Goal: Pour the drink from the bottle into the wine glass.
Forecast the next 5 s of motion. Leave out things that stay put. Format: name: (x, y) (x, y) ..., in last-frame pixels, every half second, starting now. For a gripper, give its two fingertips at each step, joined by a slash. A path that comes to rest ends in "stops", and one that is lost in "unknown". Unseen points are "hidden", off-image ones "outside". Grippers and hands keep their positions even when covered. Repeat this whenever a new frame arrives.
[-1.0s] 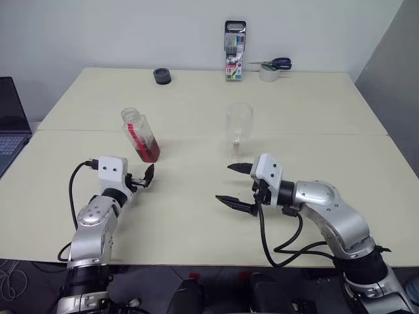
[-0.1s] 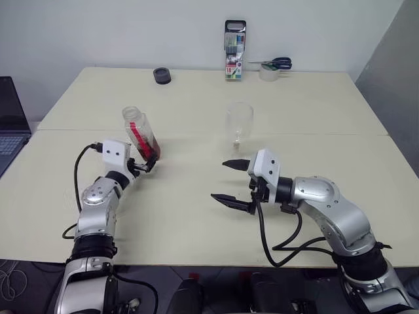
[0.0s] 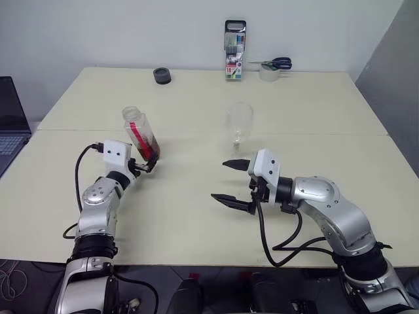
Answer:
clear drink bottle with red stripe: (141, 135) (141, 135) (141, 135) (145, 134) (165, 120) (189, 103) (211, 88) (212, 84) (213, 82) (212, 80) (211, 78)
left gripper: (156, 152)/(117, 148) (160, 143)/(122, 141) (161, 136)/(123, 135) (156, 134)/(130, 133) (171, 116)/(155, 122) (192, 95)/(183, 109) (210, 75)/(208, 97) (213, 73)/(209, 96) (215, 69)/(211, 93) (213, 67)/(209, 91) (212, 66)/(208, 90)
right gripper: (222, 164)/(211, 194) (218, 160)/(206, 192) (216, 152)/(202, 183) (216, 150)/(202, 180) (233, 141)/(216, 167) (254, 129)/(233, 151) (272, 121)/(247, 139) (275, 125)/(249, 142) (276, 121)/(251, 138) (274, 122)/(249, 140) (271, 122)/(247, 141)

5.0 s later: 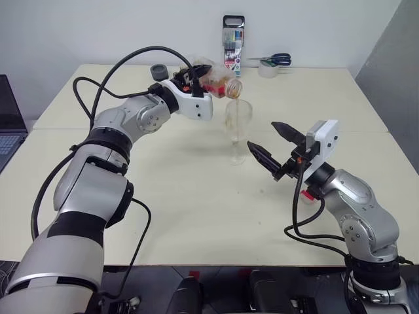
clear drink bottle with red stripe: (211, 78) (209, 77) (208, 74) (208, 73) (208, 71) (208, 69) (210, 74) (174, 82) (146, 128) (145, 132) (145, 133)
left gripper: (212, 66)/(208, 90) (210, 65)/(205, 89) (210, 62)/(206, 86) (211, 61)/(205, 85) (210, 59)/(205, 84) (209, 58)/(204, 82) (208, 61)/(206, 84) (183, 87)/(160, 80) (155, 128)/(132, 128) (157, 135)/(124, 134) (158, 147)/(119, 144)
right gripper: (271, 122)/(247, 141) (267, 123)/(243, 143) (266, 126)/(242, 145) (265, 127)/(242, 147) (265, 128)/(241, 147) (264, 128)/(241, 148) (263, 130)/(239, 150) (249, 130)/(227, 154) (226, 141)/(208, 166) (219, 142)/(201, 168) (226, 147)/(207, 170)

